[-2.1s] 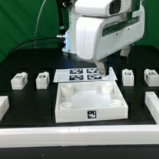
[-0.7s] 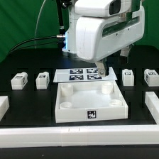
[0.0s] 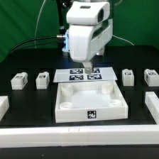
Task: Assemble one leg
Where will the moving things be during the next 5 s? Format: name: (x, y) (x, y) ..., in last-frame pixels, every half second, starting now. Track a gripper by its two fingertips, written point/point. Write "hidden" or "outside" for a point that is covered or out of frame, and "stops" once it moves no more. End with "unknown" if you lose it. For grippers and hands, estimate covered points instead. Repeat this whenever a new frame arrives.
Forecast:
white square tabletop: (90, 101) (90, 101) (90, 101) (90, 101) (90, 101) (89, 101) (86, 101) (89, 102) (95, 104) (104, 107) (113, 110)
gripper: (89, 72)/(98, 63) (89, 73)/(96, 64) (92, 79)/(92, 70) (93, 84)/(92, 74) (93, 90)/(93, 79) (93, 89)/(92, 82) (92, 86)/(92, 85) (92, 86)/(92, 85) (99, 88)/(98, 87) (111, 92)/(110, 91) (117, 96)/(117, 95)

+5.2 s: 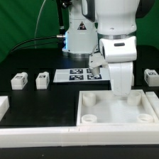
gripper: (118, 96)/(117, 95) (118, 100)/(117, 91) (119, 102)/(116, 89) (120, 90)/(118, 79) (114, 81)/(115, 72) (109, 80)/(121, 72) (111, 77)/(134, 72) (122, 77)/(146, 73) (144, 74)/outside (141, 73)/outside (142, 73)/outside

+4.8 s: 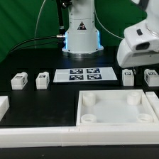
white table leg with tags: (152, 78) (152, 78) (152, 78) (152, 78) (152, 78) (150, 73) (143, 60) (144, 63) (138, 56) (134, 56) (135, 64)
gripper: (140, 73)/outside (144, 76)/outside (143, 80)/outside (146, 81)/outside (148, 81)/(157, 79) (145, 76)/(155, 75) (139, 61)/(150, 60) (142, 67)/(153, 65) (134, 55)/(146, 53) (130, 50)/(141, 48) (131, 59)/(143, 57)

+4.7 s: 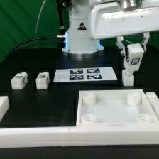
white table leg with tags: (133, 59) (136, 67) (137, 74) (136, 77) (139, 81) (142, 85) (146, 88) (150, 93) (150, 96) (151, 100) (148, 100)
gripper: (129, 53)/(140, 52) (133, 64)/(146, 61) (131, 69)/(143, 67) (132, 69)/(145, 67) (136, 75)/(150, 73) (136, 78)/(150, 76) (140, 80)/(154, 78) (144, 85)/(158, 83) (145, 88)/(158, 86) (146, 94)/(158, 91) (146, 95)/(158, 93)

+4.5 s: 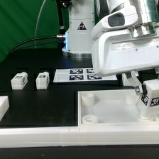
white table leg with tags: (151, 100) (148, 100) (145, 99) (142, 99) (142, 99) (142, 99) (142, 99) (142, 99) (142, 99) (143, 99) (145, 98)
gripper: (146, 94)/(158, 91) (146, 95)/(158, 93) (136, 95)/(152, 92) (128, 95)/(157, 90) (127, 90)/(158, 85) (128, 86)/(158, 82) (128, 84)/(158, 77) (129, 84)/outside (127, 91)/(158, 84) (130, 96)/outside (138, 93)/(152, 90)

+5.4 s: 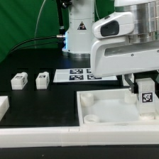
white square tabletop: (117, 110) (119, 109) (120, 109) stops
gripper: (138, 93)/(153, 90) (139, 92)/(154, 93) (142, 91)/(153, 95) (142, 90)/(155, 96) (136, 90)/outside (131, 93)/outside (132, 95)/outside (140, 93)/(155, 90) (140, 93)/(155, 91) (141, 91)/(156, 93) (144, 89)/(153, 95)

